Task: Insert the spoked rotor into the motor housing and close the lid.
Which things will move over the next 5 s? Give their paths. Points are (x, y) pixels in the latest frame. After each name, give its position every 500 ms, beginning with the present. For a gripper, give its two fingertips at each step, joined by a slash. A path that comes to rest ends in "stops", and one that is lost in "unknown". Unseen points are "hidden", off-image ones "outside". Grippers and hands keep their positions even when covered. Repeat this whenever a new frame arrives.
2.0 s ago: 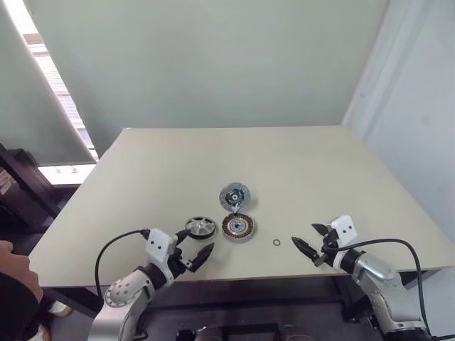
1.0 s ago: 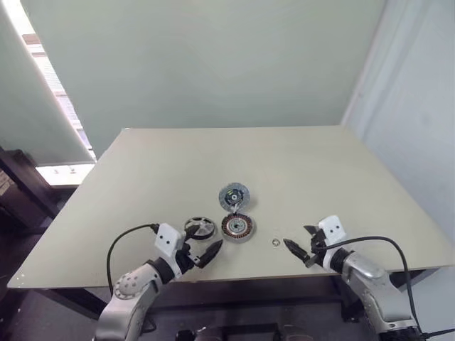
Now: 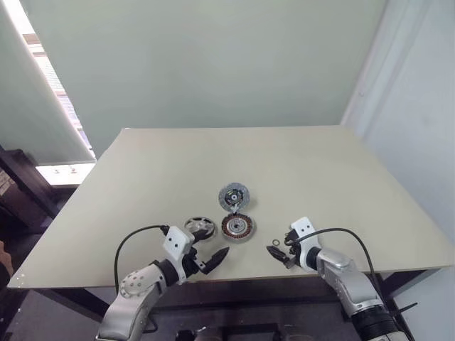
small metal ring: (277, 242) (276, 242) (272, 236) (253, 219) (235, 219) (232, 225) (232, 225) (231, 225) (231, 225) (231, 225) hidden
left gripper: (207, 231)/(230, 247) (208, 232)/(229, 248) (207, 232)/(229, 248) (204, 229)/(226, 245) (196, 228)/(218, 244) (194, 231)/(216, 246) stops
right gripper: (267, 247)/(286, 234) (270, 244)/(279, 238) (269, 236)/(272, 233) (250, 219)/(254, 216) (233, 219)/(237, 217) (230, 225)/(234, 222) (229, 226)/(233, 223) (229, 226)/(232, 223) (229, 226)/(232, 223) (229, 226)/(232, 223) (224, 225)/(233, 218)

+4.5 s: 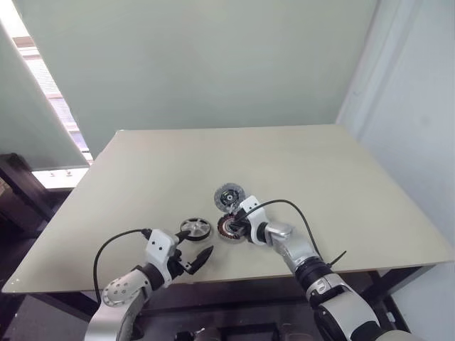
motor housing with copper coils: (232, 228) (232, 228) (232, 228) (232, 228) (232, 228) (232, 228) (232, 228) (232, 228) (232, 227) (238, 229) (245, 231)
round grey motor lid: (230, 198) (230, 198) (230, 198) (230, 198) (230, 198) (230, 198) (230, 198) (229, 197) (229, 197) (241, 200) (253, 204)
right gripper: (229, 226)/(232, 223) (224, 225)/(233, 218) (220, 224)/(233, 212) (230, 227)/(233, 224) (230, 220)/(234, 217) (231, 224)/(235, 215) (237, 235)/(240, 219) (239, 240)/(243, 221) (241, 240)/(246, 223) (244, 241)/(249, 223) (247, 243)/(251, 223)

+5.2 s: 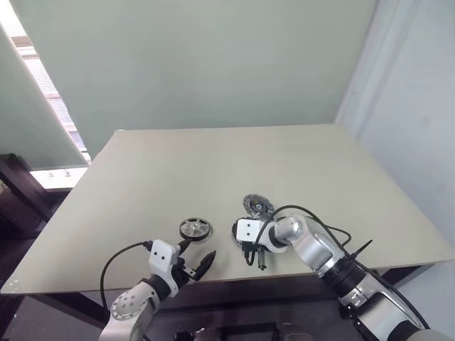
spoked rotor: (194, 229) (194, 229) (194, 229) (194, 229) (194, 229) (194, 229) (194, 229) (195, 227) (208, 222) (223, 216) (210, 211)
left gripper: (192, 239)/(216, 250) (192, 241)/(216, 252) (192, 244)/(216, 254) (192, 244)/(216, 255) (191, 247)/(215, 257) (194, 239)/(208, 244) (196, 232)/(202, 230) (195, 229)/(200, 228) (205, 227)/(209, 226) (219, 223)/(223, 221) (206, 217)/(210, 215)
right gripper: (249, 244)/(253, 224) (244, 239)/(248, 225) (241, 234)/(244, 225) (243, 231)/(246, 225) (244, 226)/(247, 220) (246, 231)/(249, 225) (247, 236)/(251, 231) (255, 238)/(258, 233) (262, 238)/(265, 233) (265, 236)/(268, 231) (256, 232)/(258, 227)

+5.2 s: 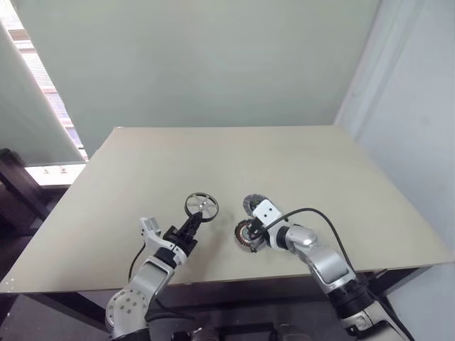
spoked rotor: (202, 207) (204, 209) (230, 221) (242, 227) (249, 229) (251, 230) (251, 231) (248, 231) (244, 232) stops
left gripper: (198, 213)/(202, 212) (200, 215)/(204, 213) (227, 226)/(231, 226) (236, 232)/(240, 231) (243, 233)/(247, 233) (246, 233)/(250, 233) (249, 226)/(253, 227) (246, 220)/(250, 223) (223, 223)/(227, 224) (188, 219)/(205, 217) (185, 219)/(204, 216)
right gripper: (246, 229)/(249, 224) (251, 236)/(254, 229) (257, 234)/(260, 228) (268, 242)/(271, 236) (273, 245)/(275, 240) (273, 246)/(276, 241) (273, 246)/(276, 241) (272, 244)/(275, 238) (270, 241)/(272, 235) (244, 232)/(248, 227) (241, 232)/(245, 227)

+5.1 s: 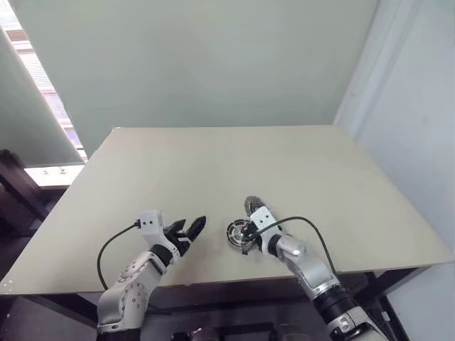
round grey motor lid: (257, 210) (257, 210) (258, 210) (257, 210) (259, 213) (261, 215) (264, 224) (263, 223) (263, 224) (249, 231) (242, 239)
left gripper: (186, 220)/(205, 216) (191, 226)/(209, 223) (196, 236)/(200, 235) (196, 237)/(201, 237) (197, 238)/(202, 238) (198, 239)/(203, 239) (201, 238)/(206, 238) (203, 238)/(208, 238) (201, 239)/(206, 239) (200, 238)/(205, 238) (198, 238)/(203, 238)
right gripper: (242, 232)/(246, 227) (242, 261)/(254, 238) (250, 254)/(256, 232) (247, 256)/(255, 233) (245, 251)/(252, 232) (244, 247)/(249, 230) (232, 249)/(239, 236) (232, 259)/(230, 242) (284, 203)/(280, 192) (263, 226)/(263, 216) (241, 240)/(243, 226)

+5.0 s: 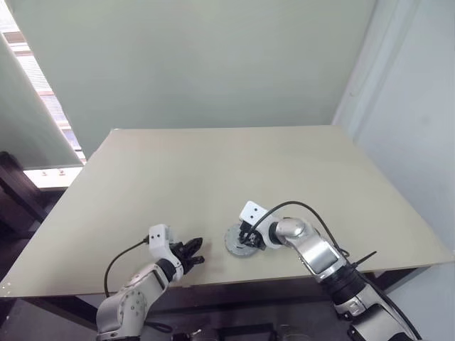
right gripper: (240, 240)/(242, 227) (234, 242)/(244, 219) (235, 245)/(245, 222) (234, 245)/(243, 224) (233, 244)/(242, 225) stops

